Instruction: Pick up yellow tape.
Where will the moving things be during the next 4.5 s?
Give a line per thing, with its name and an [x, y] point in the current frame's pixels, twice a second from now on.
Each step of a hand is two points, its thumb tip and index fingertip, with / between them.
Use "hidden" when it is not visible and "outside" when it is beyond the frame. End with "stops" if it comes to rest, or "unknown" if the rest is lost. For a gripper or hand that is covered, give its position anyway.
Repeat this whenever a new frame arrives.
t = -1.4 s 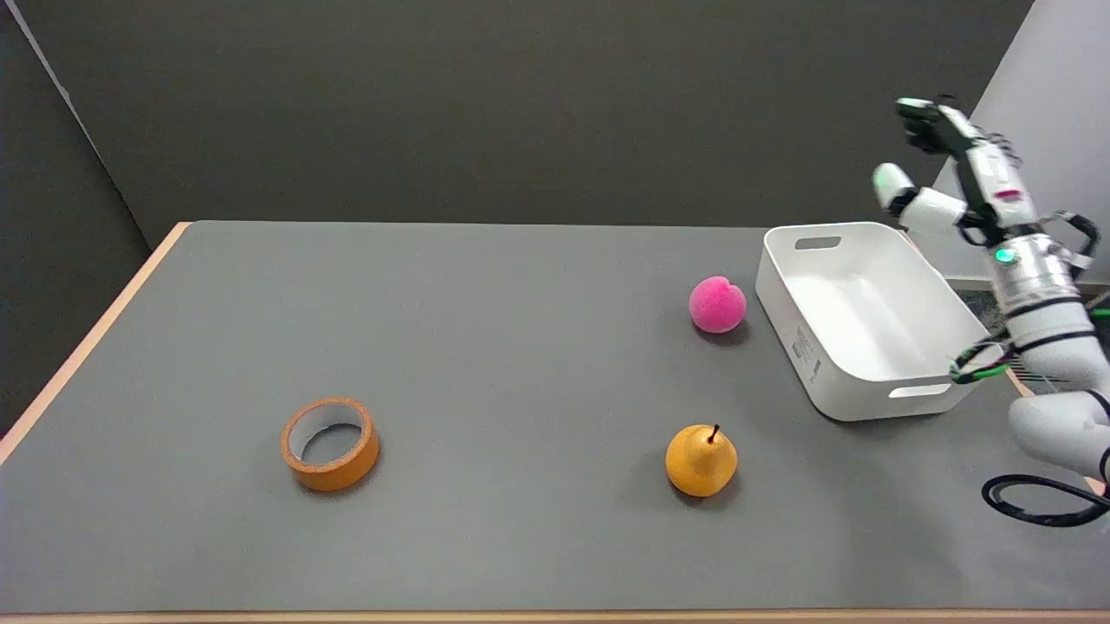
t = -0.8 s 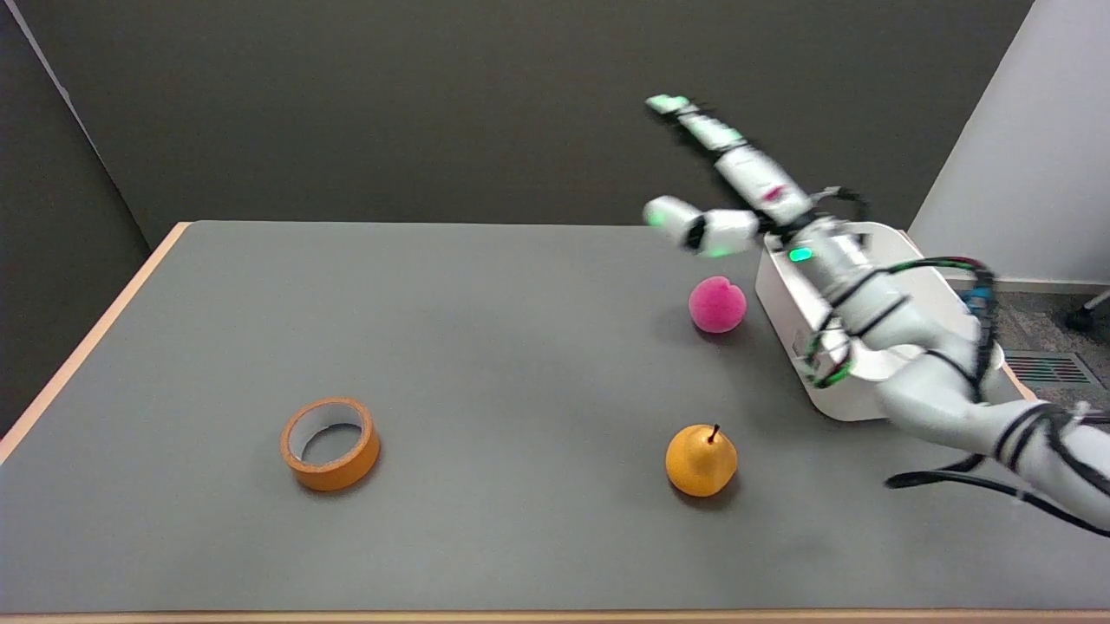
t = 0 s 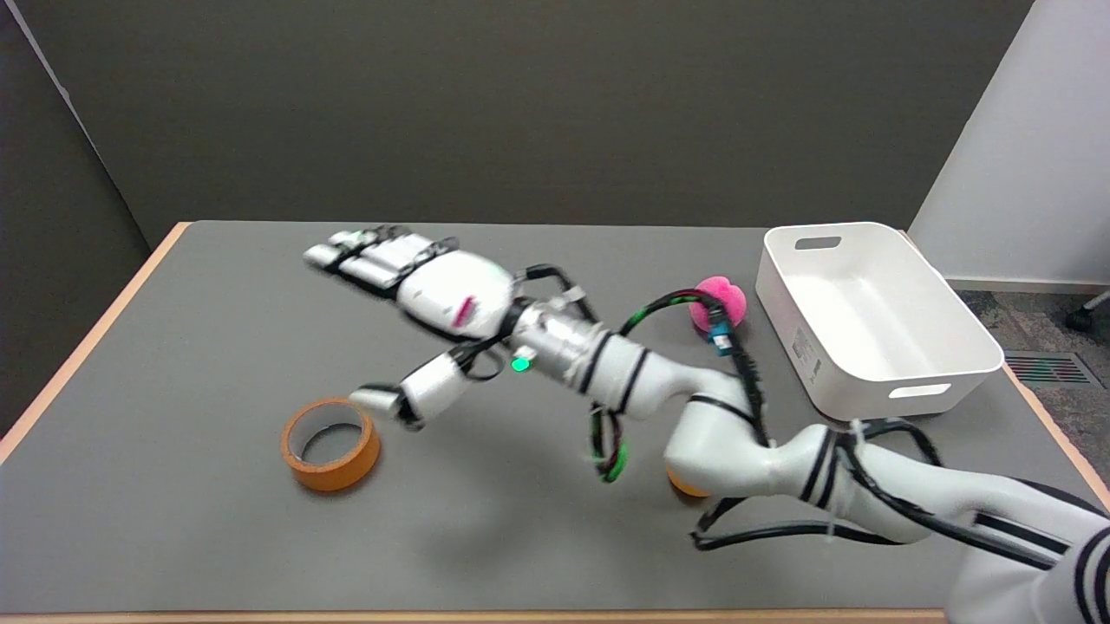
orange-yellow tape roll: [330, 444] [330, 444] [330, 444] [330, 444] [330, 444] [330, 444] [330, 444] [330, 444] [335, 433] [349, 388]
white five-fingered robot hand: [352, 397]/[307, 257] [330, 439]/[281, 324] [307, 481]/[255, 391] [312, 485]/[260, 407] [344, 474]/[300, 399] [369, 473]/[341, 413] [364, 477]/[343, 426] [366, 487]/[345, 437] [369, 468]/[358, 437] [379, 423]/[372, 394]

